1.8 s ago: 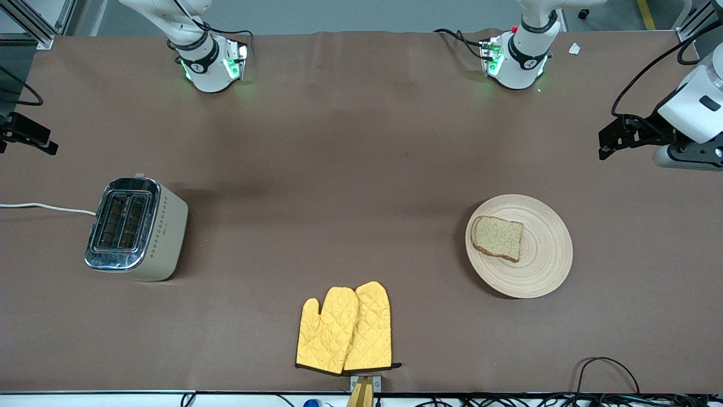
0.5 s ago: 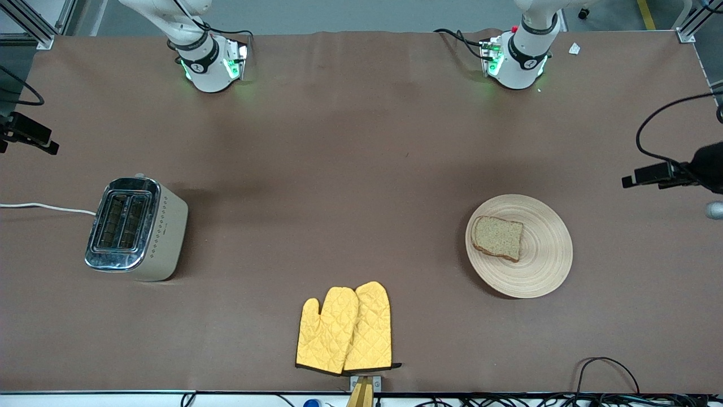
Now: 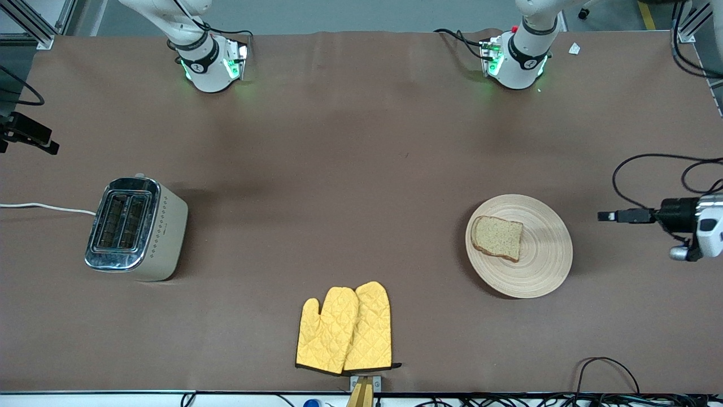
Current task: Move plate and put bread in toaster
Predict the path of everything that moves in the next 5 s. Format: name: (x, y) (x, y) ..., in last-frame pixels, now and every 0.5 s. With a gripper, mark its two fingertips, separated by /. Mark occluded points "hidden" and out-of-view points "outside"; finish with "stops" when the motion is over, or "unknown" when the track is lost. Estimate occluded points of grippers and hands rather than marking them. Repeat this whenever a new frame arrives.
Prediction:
round wooden plate: (519, 246) (519, 246) (519, 246) (519, 246) (517, 248) (507, 255) (458, 251) (398, 243) (337, 236) (327, 235) (327, 235)
slice of bread: (497, 237) (497, 237) (497, 237) (497, 237) (493, 248) (482, 256) (434, 250) (375, 241) (315, 234) (307, 234) (306, 234)
robot's left gripper: (598, 217)/(611, 217) (575, 234)/(582, 235) (567, 239)/(572, 240) (559, 242)/(561, 243) (559, 244)/(559, 244) (554, 252)/(554, 252) (507, 254)/(508, 255) (442, 250)/(443, 251) (378, 238)/(380, 239) (368, 237)/(370, 238) (373, 244)/(383, 247)

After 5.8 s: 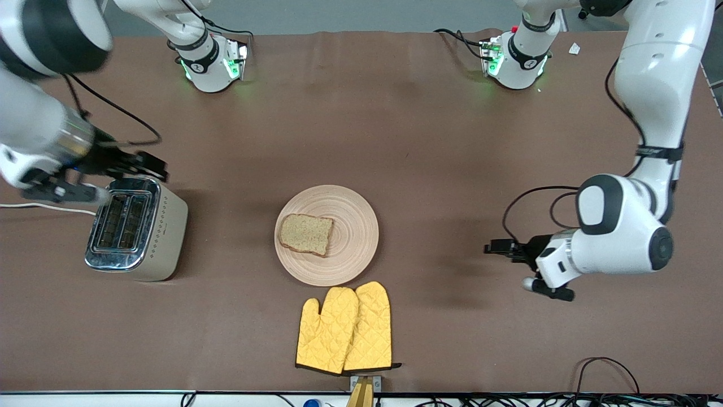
robot's left gripper: (484, 249)/(509, 258) (552, 239)/(587, 250) (589, 196)/(632, 199) (603, 158)/(652, 165) (609, 158)/(658, 166) (604, 156)/(655, 165) (609, 159)/(660, 166) (615, 160)/(665, 165) (625, 161)/(675, 165) (624, 159)/(674, 163) (626, 155)/(676, 158)
robot's right gripper: (121, 175)/(162, 176) (199, 208)/(233, 214) (250, 218)/(281, 227) (265, 224)/(294, 232) (268, 227)/(292, 235) (272, 227)/(292, 234) (275, 228)/(290, 234) (278, 229)/(289, 233) (279, 230)/(286, 233) stops

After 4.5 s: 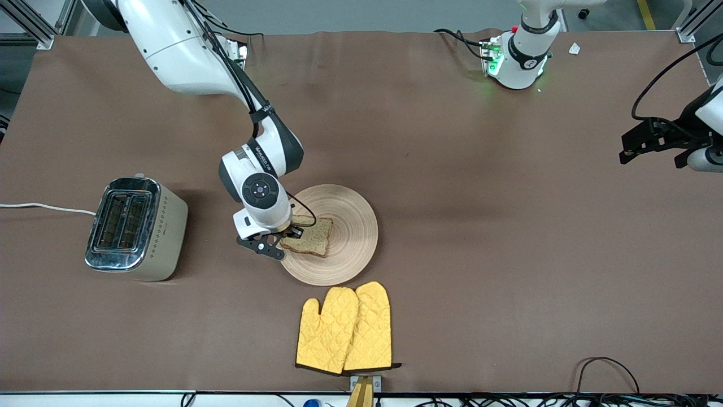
slice of bread: (306, 234) (307, 236) (308, 236) (283, 229) (232, 225) (168, 217) (113, 204) (108, 209) (106, 214) (109, 216) (124, 217)
robot's right gripper: (281, 231)/(282, 232) (283, 232)/(284, 232) (283, 227)/(284, 227) (271, 210)/(272, 211) (204, 209)/(205, 209) (140, 194)/(141, 194) (97, 202)/(99, 202) (91, 208)/(93, 208) (91, 214)/(92, 214) (96, 215)/(97, 215) (114, 217)/(115, 217)

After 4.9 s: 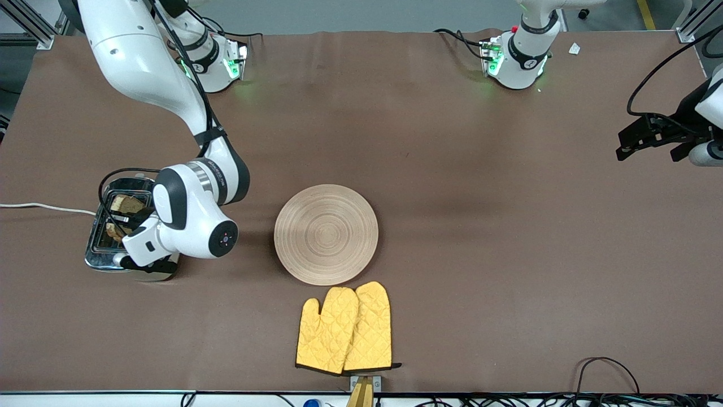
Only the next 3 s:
robot's right gripper: (112, 216)/(113, 216) (121, 223)/(127, 224) (121, 226)/(154, 232) (106, 207)/(150, 220) (45, 185)/(90, 197) (14, 159)/(62, 168) (20, 146)/(67, 153)

